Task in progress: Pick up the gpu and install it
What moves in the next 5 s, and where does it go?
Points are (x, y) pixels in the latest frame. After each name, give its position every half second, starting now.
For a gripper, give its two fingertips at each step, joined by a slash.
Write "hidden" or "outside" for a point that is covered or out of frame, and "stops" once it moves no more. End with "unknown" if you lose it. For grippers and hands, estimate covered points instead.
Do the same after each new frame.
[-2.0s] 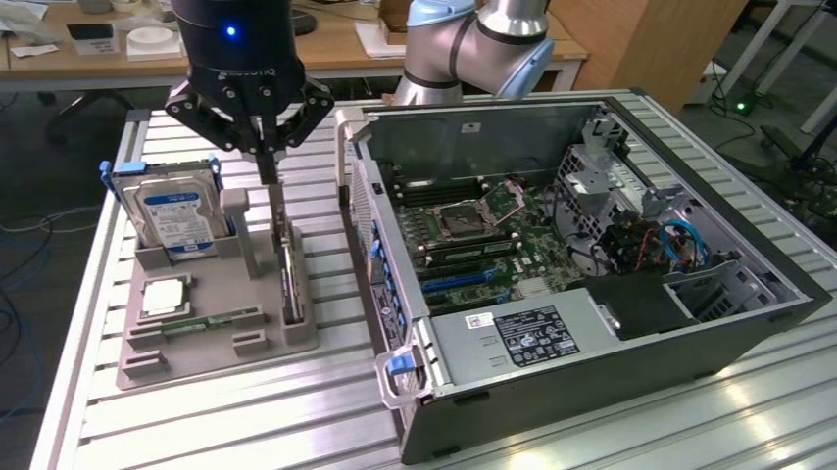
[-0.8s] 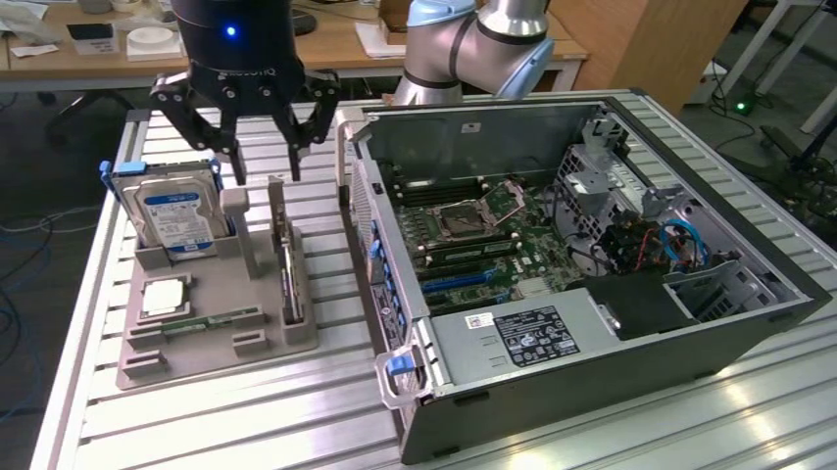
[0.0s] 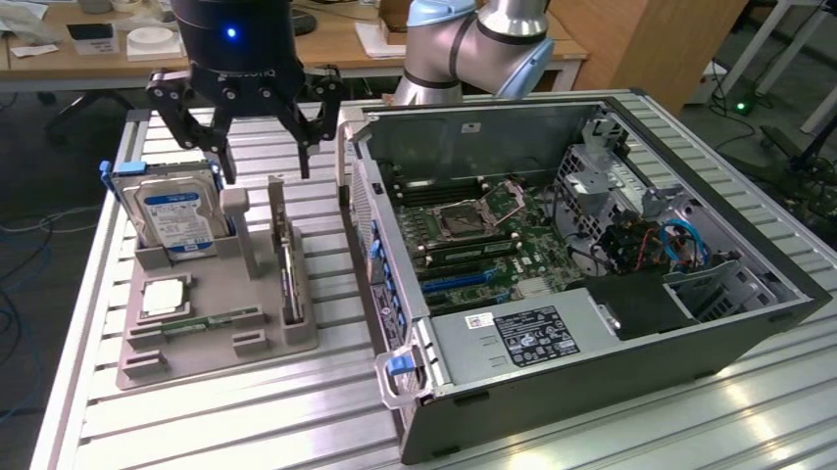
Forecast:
gripper: (302, 175)/(235, 179) (302, 179)/(236, 185) (302, 186)/(237, 192) (303, 190)/(239, 197) (303, 196)/(240, 204) (304, 201)/(241, 209) (304, 206)/(243, 214) (305, 211)/(244, 220) (305, 217)/(245, 226) (306, 222)/(247, 231) (306, 226)/(248, 235)

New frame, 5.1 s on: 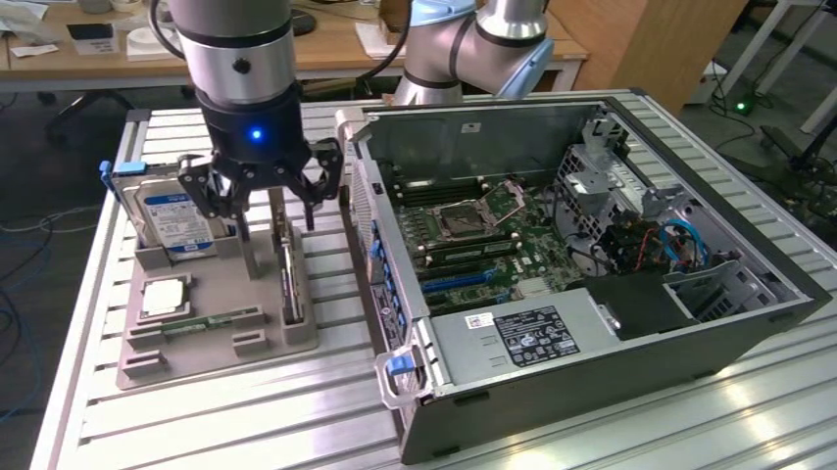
gripper: (306, 226)/(248, 236) (307, 230)/(249, 240) (307, 233)/(250, 243) (307, 235)/(250, 245) (307, 236)/(251, 247) (307, 238)/(252, 249) (307, 241)/(253, 252) (308, 246)/(254, 257) (309, 251)/(256, 262) (309, 255)/(257, 266) (310, 260)/(258, 271)

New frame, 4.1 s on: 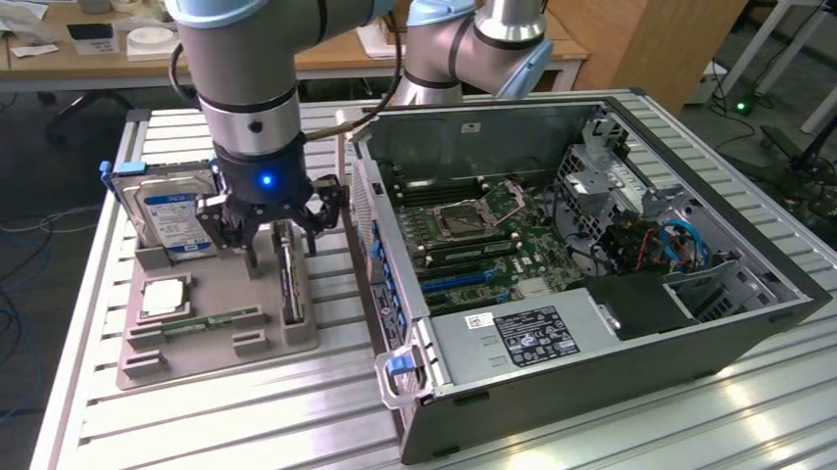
gripper: (309, 252)/(256, 262) (309, 256)/(257, 267) (310, 261)/(258, 272) (310, 266)/(259, 276) (311, 269)/(260, 280) (311, 274)/(261, 284) (311, 274)/(261, 285) (312, 277)/(262, 286) (312, 277)/(262, 286) (312, 277)/(262, 286) (302, 281)/(273, 286)

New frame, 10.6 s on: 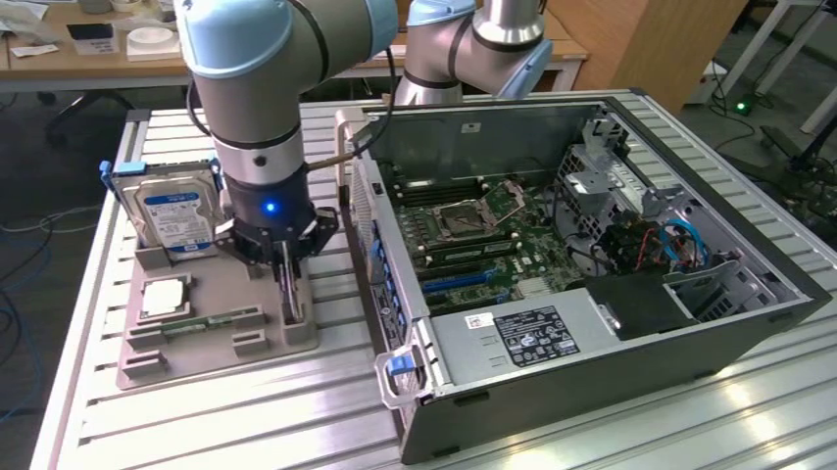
slim graphics card: (288, 272) (287, 267) (286, 263) (285, 259) (285, 257) (284, 254) (283, 252) (282, 249) stops
gripper: (295, 276)/(279, 278) (294, 271)/(278, 273) (293, 266)/(277, 269) (293, 263)/(277, 266) (292, 261)/(276, 264) (292, 258)/(276, 260) (291, 255)/(275, 258) (291, 253)/(275, 255) stops

